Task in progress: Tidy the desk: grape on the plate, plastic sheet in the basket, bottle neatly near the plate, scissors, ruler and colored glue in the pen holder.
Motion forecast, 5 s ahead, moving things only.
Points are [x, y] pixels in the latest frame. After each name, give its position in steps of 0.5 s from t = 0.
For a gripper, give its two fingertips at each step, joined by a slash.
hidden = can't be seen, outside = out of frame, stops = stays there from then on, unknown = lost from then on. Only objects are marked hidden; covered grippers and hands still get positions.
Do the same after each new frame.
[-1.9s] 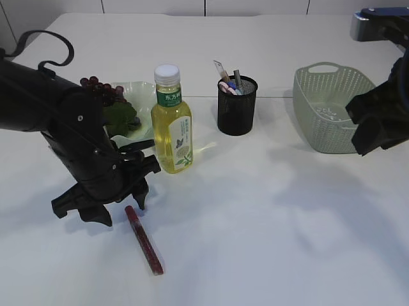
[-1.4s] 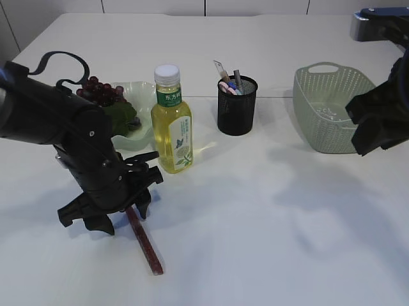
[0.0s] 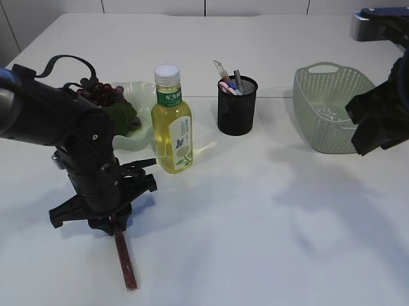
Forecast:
red glitter glue tube: [123, 253] [117, 217] [111, 181] [105, 144] [133, 105] [162, 66] [188, 31] [199, 13] [204, 12] [211, 19] [220, 27]
robot's left gripper: [112, 230]/[118, 227] [111, 228]/[116, 226] [105, 201]/[110, 200] [103, 113]/[109, 112] [119, 20]/[124, 17] outside outside outside outside outside outside
robot's right gripper: [357, 149]/[378, 144] [357, 149]/[378, 144] [357, 149]/[378, 144] [356, 148]/[377, 143] [313, 141]/[331, 137] [259, 98]/[274, 97] [227, 18]/[240, 16] outside outside outside/[204, 3] [192, 5]/[203, 6]

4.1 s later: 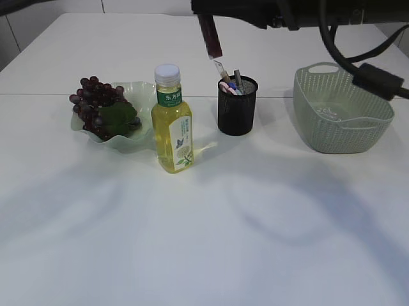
red glitter glue tube: [204, 13] [213, 21] [220, 28] [219, 30] [223, 29] [230, 24] [243, 16] [240, 21] [241, 37] [247, 53] [241, 73]
robot's left gripper: outside outside outside outside outside outside [74, 84]/[113, 89] [42, 160]/[76, 173] [23, 163]/[57, 167] stops
robot's right gripper: outside/[206, 0] [191, 1]/[204, 3] [193, 8]/[202, 9] [196, 10]/[198, 10] [196, 11]/[199, 11] [208, 10]/[211, 10] [232, 6]/[235, 7] [230, 3]/[233, 3] [232, 44]/[235, 44] [238, 55]/[241, 54] [235, 67]/[241, 66]

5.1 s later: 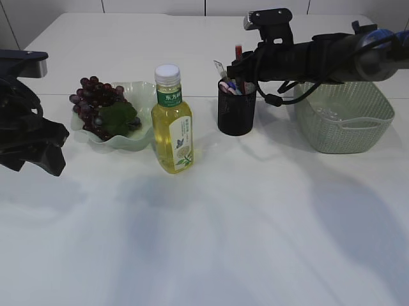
red glitter glue tube: [240, 78] [241, 99] stops
robot's left gripper: [23, 163]/[56, 167] [22, 165]/[55, 168] [19, 169]/[52, 173] [16, 173]/[49, 176] [16, 173]/[48, 177] [15, 171]/[44, 175] [15, 170]/[44, 175] [14, 171]/[44, 176] [15, 171]/[44, 176] [12, 175]/[41, 180] [5, 183]/[34, 188]
robot's right gripper: [234, 67]/[243, 65] [235, 58]/[249, 56] [247, 21]/[263, 19] [255, 36]/[270, 28] [265, 35]/[281, 29] [322, 36]/[339, 24] [338, 15]/[357, 2] [323, 13]/[343, 4] [306, 10]/[326, 3] outside [196, 32]/[208, 48]

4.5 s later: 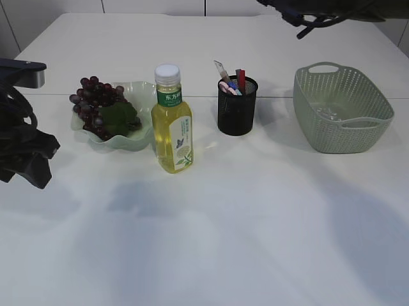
robot's left gripper: [12, 175]/[41, 180] [5, 182]/[34, 188] [6, 182]/[33, 188] outside/[7, 161] outside outside stops
robot's right gripper: outside [196, 27]/[209, 44] [247, 99]/[265, 103] [313, 93]/[335, 91] [408, 121]/outside outside stops

